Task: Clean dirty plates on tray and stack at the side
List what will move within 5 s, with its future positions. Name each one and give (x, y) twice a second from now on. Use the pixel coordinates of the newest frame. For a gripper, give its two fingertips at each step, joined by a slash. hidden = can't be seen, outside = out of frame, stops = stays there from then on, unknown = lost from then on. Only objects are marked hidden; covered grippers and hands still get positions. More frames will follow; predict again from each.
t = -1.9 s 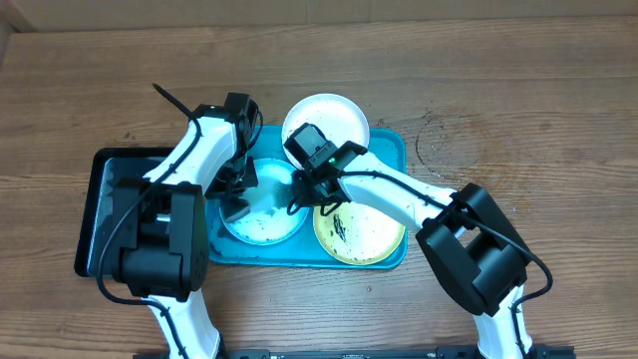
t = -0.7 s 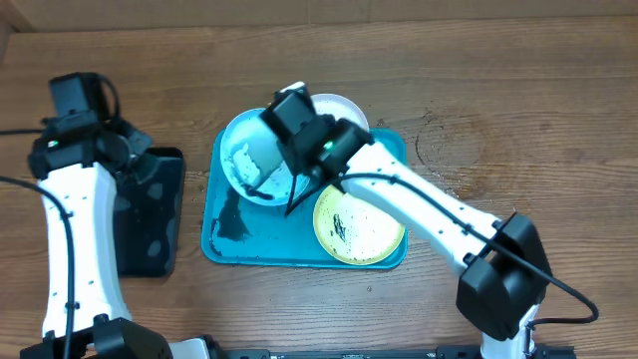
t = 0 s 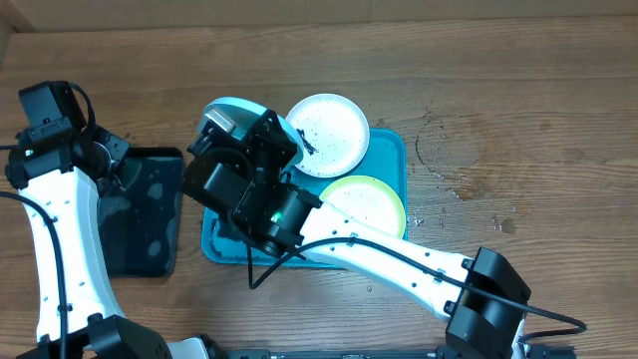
light blue plate: (250, 138) (250, 133) (252, 138) (280, 151) (386, 119) (471, 97) (471, 112) (470, 128) stops
dark green sponge: (128, 174) (128, 174) (128, 174) (128, 174) (128, 174) (129, 173) (135, 171) (140, 168) (165, 161) stops
robot's left gripper: (108, 164)/(108, 164) (108, 164)/(108, 163) (108, 164)/(108, 163) (108, 164)/(108, 164) (108, 164)/(108, 164) (108, 164)/(109, 164) (109, 164)/(109, 163) (120, 159)/(120, 159) (149, 146)/(149, 146) stops
robot's right gripper: (277, 116)/(277, 116) (275, 111)/(275, 111) (275, 109)/(275, 109) (311, 128)/(311, 128) (451, 96)/(451, 96) (519, 122)/(519, 122) (502, 136)/(520, 148) (395, 111)/(426, 119) (363, 125)/(393, 128) (358, 131)/(376, 132) (360, 136)/(365, 136)

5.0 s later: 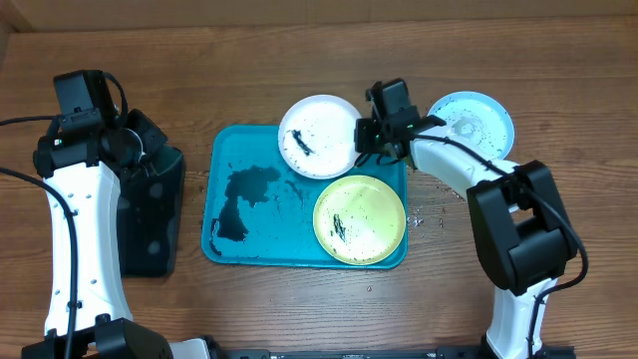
white plate: (322, 137) (284, 178) (277, 178) (273, 178) (274, 178) (275, 178) (273, 172) (274, 172) (275, 172) (274, 175) (272, 178)
dark green sponge: (165, 161) (191, 152) (238, 159) (266, 164) (265, 166) (264, 169) (269, 179) (267, 180) (250, 180) (246, 183) (243, 186)
robot's left gripper: (149, 145)/(149, 145) (178, 135)/(178, 135) (237, 140)/(237, 140) (260, 149)/(260, 149) (260, 149)/(260, 149) (259, 155)/(260, 155) (268, 167)/(268, 167) (254, 172)/(254, 172) (251, 151)/(251, 151) (287, 164)/(288, 164) (236, 178)/(236, 178)
robot's right gripper: (360, 136)/(365, 136) (328, 168)/(328, 168) (322, 170)/(326, 170) (319, 159)/(334, 160) (314, 163)/(326, 160) (318, 167)/(318, 167) stops

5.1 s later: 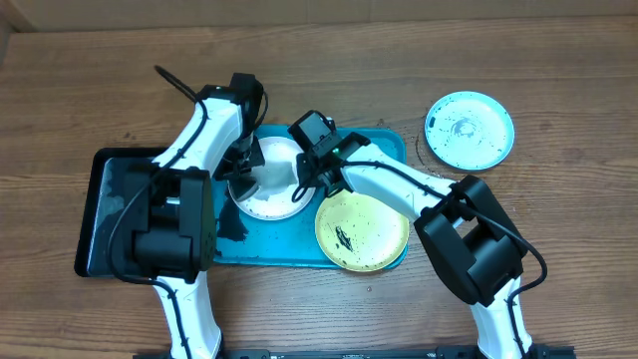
white plate: (272, 178) (285, 161) (293, 145) (285, 138) (302, 124) (337, 107) (473, 108) (470, 130) stops
dark green sponge: (242, 186) (186, 170) (140, 160) (138, 175) stops
robot's left gripper: (231, 177)/(231, 177) (197, 144)/(198, 144) (130, 154)/(130, 154) (127, 170)/(127, 169) (122, 172)/(122, 172) (122, 172)/(122, 171) (121, 170)/(122, 170) (122, 169)/(122, 169) stops
robot's right gripper: (319, 172)/(319, 172) (325, 149)/(325, 149) (313, 117)/(314, 117) (289, 116)/(289, 116) (298, 113)/(298, 113) (393, 96)/(393, 96) (520, 126)/(520, 126) (499, 137)/(516, 148) (399, 179)/(426, 182) (363, 185)/(390, 168) (374, 213)/(399, 195)

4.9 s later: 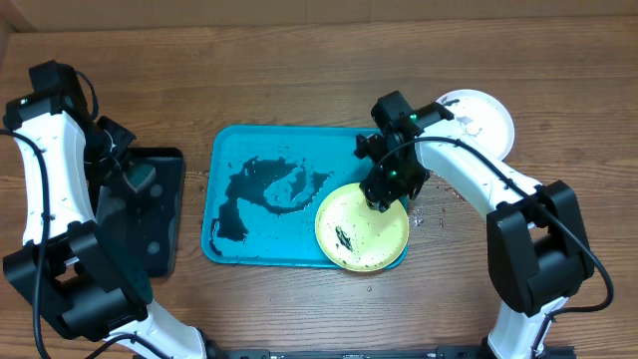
yellow plate: (362, 226) (359, 228) (350, 231) (348, 227) (335, 209) (322, 190) (311, 176) (309, 176) (300, 177) (306, 175) (306, 175)
dark green sponge: (139, 177) (139, 177) (143, 175) (150, 171) (206, 169) (263, 167) (305, 167) (292, 177) (272, 182) (313, 178) (286, 182)
robot's left gripper: (125, 166)/(125, 166) (125, 166)/(125, 166) (130, 163)/(130, 163) (136, 159)/(137, 158) (187, 139)/(187, 139) (267, 133)/(267, 133) (311, 157)/(311, 157) (300, 171)/(300, 171) (261, 170)/(261, 170) (318, 165)/(318, 165) (282, 170)/(282, 170)
robot's right gripper: (372, 208)/(398, 188) (380, 217)/(396, 207) (383, 213)/(392, 210) (387, 215)/(388, 215) (372, 189)/(372, 189) (362, 181)/(362, 181) (354, 183)/(355, 183) (354, 183)/(354, 183) (348, 183)/(348, 183) (354, 182)/(354, 182) (353, 181)/(353, 181)

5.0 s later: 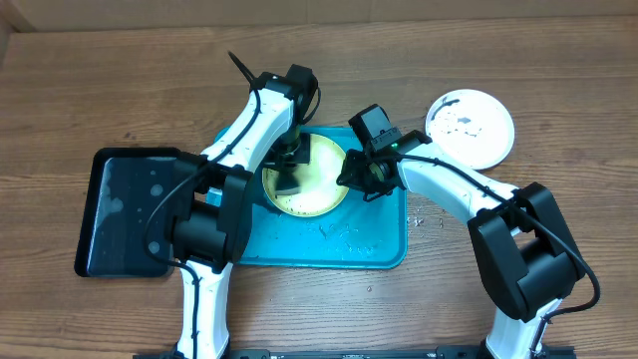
yellow plate: (306, 175) (297, 173) (295, 173) (295, 173) (295, 173) (295, 173) (293, 174) (294, 173) (296, 136) (301, 111) (303, 102)
dark green sponge: (286, 182) (245, 126) (178, 151) (147, 196) (143, 211) stops
robot's left gripper: (282, 170)/(282, 170) (243, 146)/(244, 146) (156, 142)/(156, 142) (130, 190)/(131, 189) (121, 215)/(140, 182) (116, 205)/(139, 163) stops
robot's right gripper: (353, 181)/(353, 181) (356, 176)/(356, 176) (338, 152)/(356, 154) (337, 159)/(356, 160) (335, 158)/(356, 158) (335, 162)/(356, 163) (328, 172)/(336, 171) (338, 164)/(338, 164) (333, 111)/(333, 111) (314, 91)/(314, 91) (307, 81)/(307, 81)

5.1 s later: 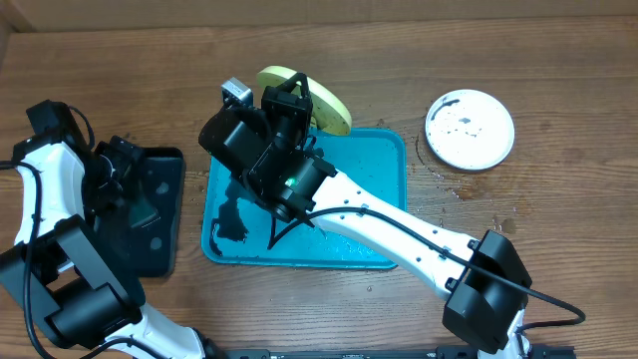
yellow plate: (303, 101) (320, 101) (380, 100) (450, 99) (473, 114) (471, 130) stops
robot's right gripper: (307, 81)/(307, 81) (335, 75)/(335, 75) (402, 96)/(402, 96) (523, 108)/(523, 108) (507, 138)/(509, 140) (501, 144)/(519, 161) (470, 156)/(501, 174) (423, 172)/(476, 193) (439, 163)/(491, 186) (478, 166)/(519, 189) (480, 191)/(520, 201)

